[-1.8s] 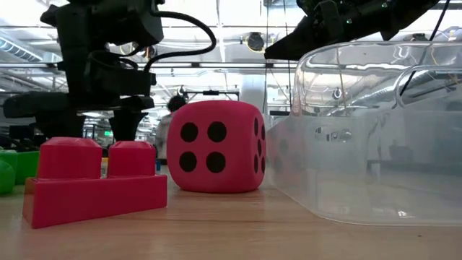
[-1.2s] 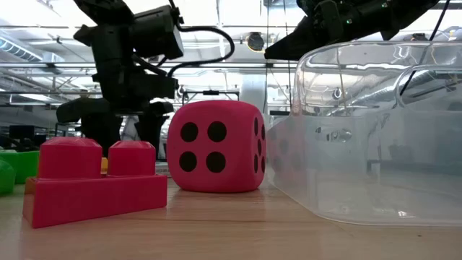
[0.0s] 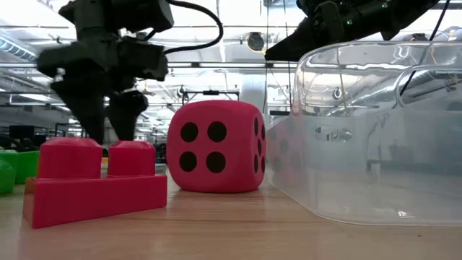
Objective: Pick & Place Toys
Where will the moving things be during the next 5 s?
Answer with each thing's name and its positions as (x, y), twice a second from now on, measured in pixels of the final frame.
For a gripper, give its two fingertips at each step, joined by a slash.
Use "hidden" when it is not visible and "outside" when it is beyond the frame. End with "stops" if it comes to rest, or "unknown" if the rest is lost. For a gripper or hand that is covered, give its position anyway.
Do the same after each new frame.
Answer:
deck of playing cards: (144, 170) (136, 157) (128, 143) (147, 118) (166, 93) (185, 68) (186, 67) (219, 76) (274, 103) hidden hidden
robot's left gripper: (133, 149)/(108, 144) (136, 172)/(108, 176) (134, 176)/(112, 181) (119, 173)/(116, 174) (183, 106)/(182, 105) (202, 87)/(201, 86) (206, 84)/(205, 83) (188, 70)/(186, 59) (182, 80)/(183, 69) (186, 81)/(189, 71) (186, 82)/(188, 71)
robot's right gripper: (263, 61)/(263, 64) (264, 62)/(263, 65) (264, 62)/(263, 65) (264, 62)/(263, 64) (239, 65)/(238, 72) (208, 71)/(207, 79) (201, 75)/(201, 76) (226, 76)/(226, 77) (277, 106)/(278, 105) (285, 135)/(286, 132) (280, 135)/(282, 130)

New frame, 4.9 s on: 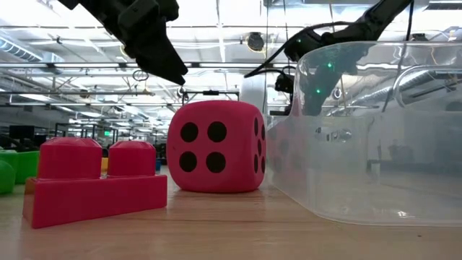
robot's left gripper: (186, 82)/(188, 71) (186, 82)/(189, 71) (186, 82)/(189, 71) (79, 119)/(92, 118) (40, 136)/(56, 143) (44, 147)/(44, 147) (14, 136)/(15, 136) (32, 165)/(32, 165) (109, 136)/(110, 136) outside outside
robot's right gripper: (280, 135)/(283, 130) (281, 119)/(287, 115) (280, 73)/(286, 74) (278, 73)/(282, 74) (274, 67)/(279, 69) (273, 65)/(277, 66) (269, 55)/(273, 56) stops

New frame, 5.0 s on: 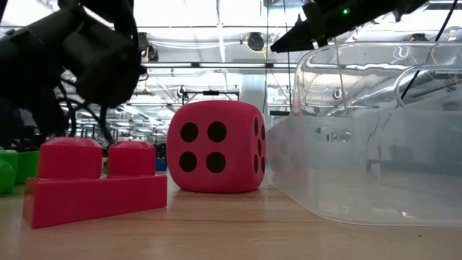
robot's left gripper: outside outside outside outside (83, 126)/(84, 126) (145, 117)/(152, 114) (144, 154)/(136, 160) (144, 163)/(138, 168) (164, 128)/(166, 125) (184, 123)/(198, 111) (195, 94)/(214, 84)

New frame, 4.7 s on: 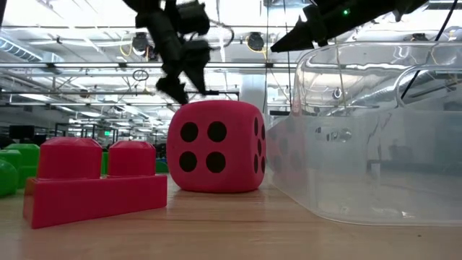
green foam die: hidden hidden hidden hidden hidden hidden (239, 90) (266, 90) (275, 109) (279, 129) (280, 136)
robot's left gripper: (191, 107)/(206, 94) (201, 93)/(217, 78) (203, 134)/(211, 112) (206, 150)/(210, 130) (206, 148)/(207, 142) (205, 132)/(205, 127) (223, 77)/(223, 76) (258, 65)/(258, 65) (274, 96)/(274, 96) (272, 115)/(274, 116) (275, 113)/(277, 114)
robot's right gripper: (270, 57)/(274, 57) (271, 58)/(274, 58) (270, 58)/(274, 58) (270, 58)/(274, 58) (270, 58)/(274, 58) (271, 57)/(275, 57) (288, 45)/(292, 48) (293, 44)/(296, 46) stops

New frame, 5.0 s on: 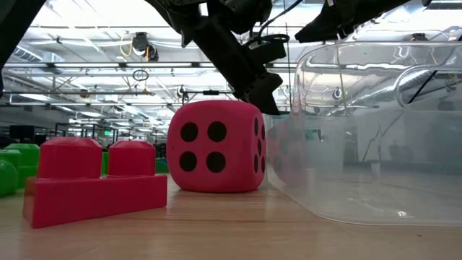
green foam die: (280, 136) (279, 147) stops
robot's left gripper: (275, 113)/(277, 114) (272, 111)/(280, 116) (261, 104)/(271, 113) (268, 105)/(278, 114) (281, 107)/(283, 108) (280, 127)/(280, 127) (282, 134)/(283, 134) (280, 128)/(281, 129) (281, 117)/(286, 119) (232, 65)/(220, 33) (231, 121)/(209, 88)

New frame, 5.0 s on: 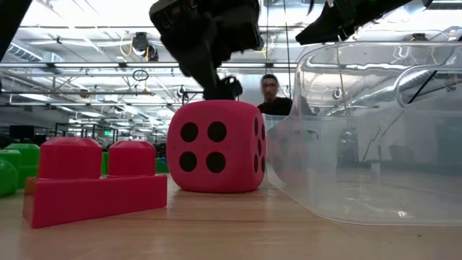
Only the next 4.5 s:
pink foam die: (216, 147) (215, 146) (215, 145) (216, 145) (217, 145) (218, 145) (213, 142) (216, 131) (239, 95) (172, 119)
robot's left gripper: (231, 121)/(209, 88) (222, 134)/(199, 95) (223, 128)/(211, 109) (225, 124)/(216, 112) (225, 125)/(217, 113) (225, 124)/(218, 115) (216, 125)/(212, 120) (216, 100)/(215, 100) (230, 36)/(230, 36) (253, 70)/(253, 70)

